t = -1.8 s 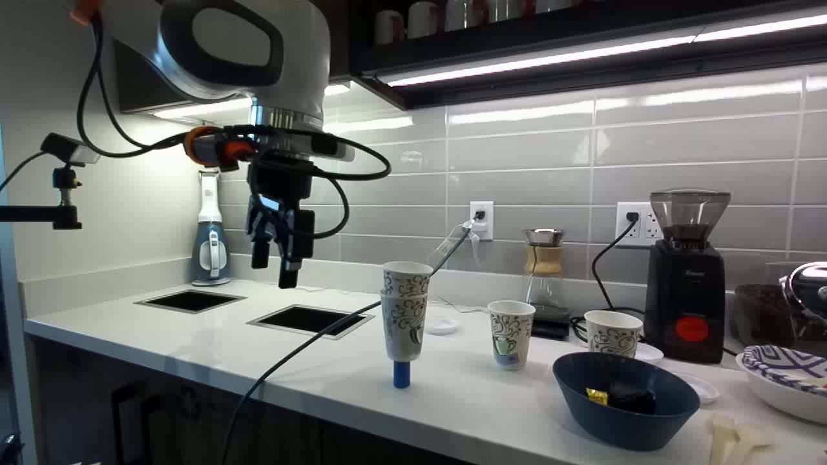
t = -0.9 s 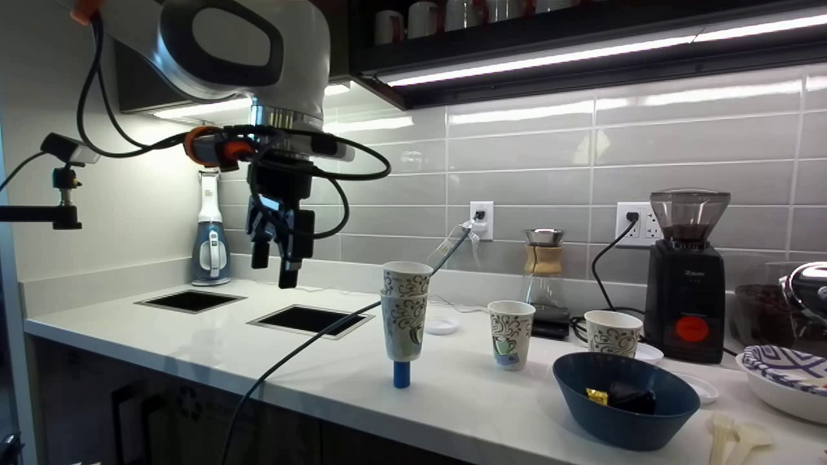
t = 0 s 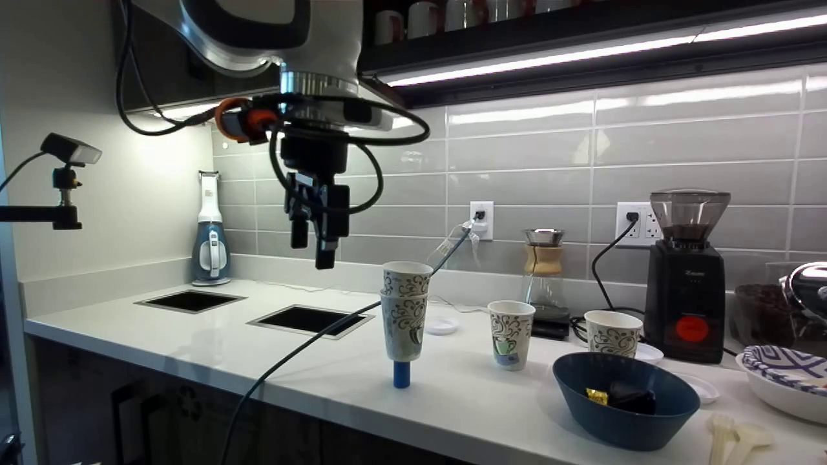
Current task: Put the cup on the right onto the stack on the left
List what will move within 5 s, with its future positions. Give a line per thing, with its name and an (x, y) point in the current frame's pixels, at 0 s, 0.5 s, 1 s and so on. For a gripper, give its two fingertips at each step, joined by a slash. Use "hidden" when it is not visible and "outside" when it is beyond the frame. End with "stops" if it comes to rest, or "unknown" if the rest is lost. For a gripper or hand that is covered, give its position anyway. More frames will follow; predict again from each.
gripper: (325, 267)/(302, 249) (384, 246)/(355, 230) (482, 231)/(441, 221) (554, 233)/(507, 227) (574, 233)/(525, 228) (573, 245)/(525, 238) (585, 270)/(537, 262) (606, 290)/(556, 282) (615, 305)/(563, 297) (605, 312)/(558, 305) (599, 320)/(570, 316)

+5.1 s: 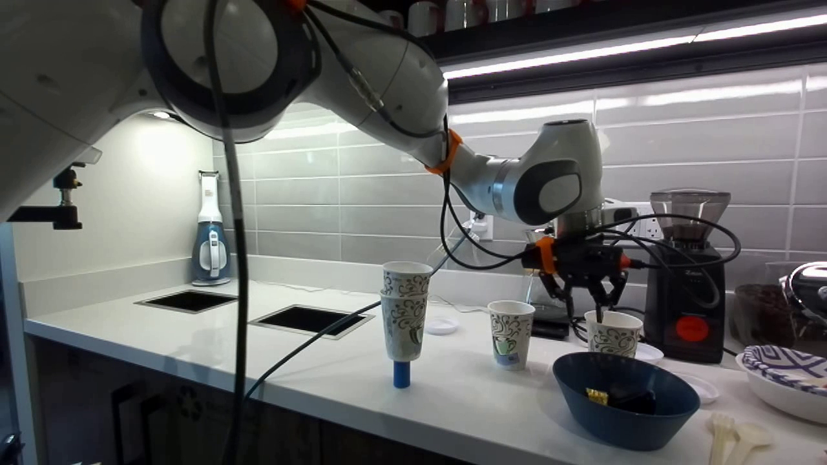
patterned paper cup: (611, 345) (614, 343) (622, 320) (611, 270) (581, 236) (520, 225) (460, 214) (428, 208) (420, 216) (410, 221) (409, 225)
gripper: (599, 321)/(572, 317) (591, 322)/(589, 321) (599, 295)/(597, 295) (599, 242)/(598, 242) (548, 198)/(547, 198) (462, 180)/(461, 180) (417, 183)/(416, 183) (417, 183)/(416, 183) (412, 191)/(411, 191) (401, 198)/(400, 198) (401, 201)/(400, 201)

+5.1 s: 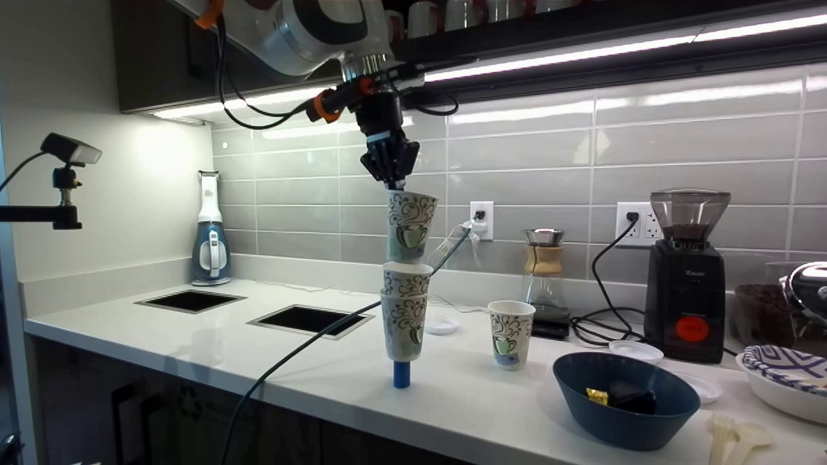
patterned paper cup: (410, 226) (411, 237) (408, 244) (409, 253) (410, 261) (408, 266) (408, 269) (406, 273) (406, 277) (407, 281) (406, 289)
gripper: (402, 201)/(401, 202) (404, 210)/(403, 210) (402, 218)/(401, 218) (402, 225)/(401, 225) (403, 231)/(403, 231) (401, 238)/(400, 238) (401, 239)/(400, 239) (400, 245)/(399, 245) (400, 249)/(399, 249) stops

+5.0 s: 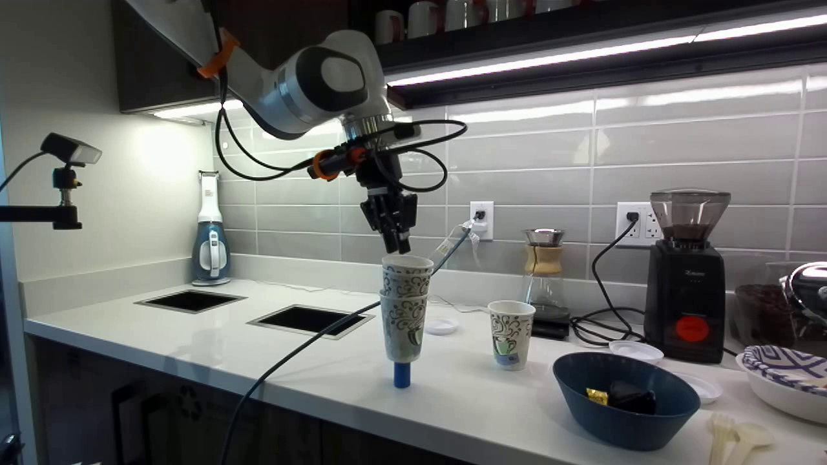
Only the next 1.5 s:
gripper: (406, 251)/(394, 251) (413, 236)/(382, 239) (409, 198)/(360, 205) (413, 182)/(363, 191)

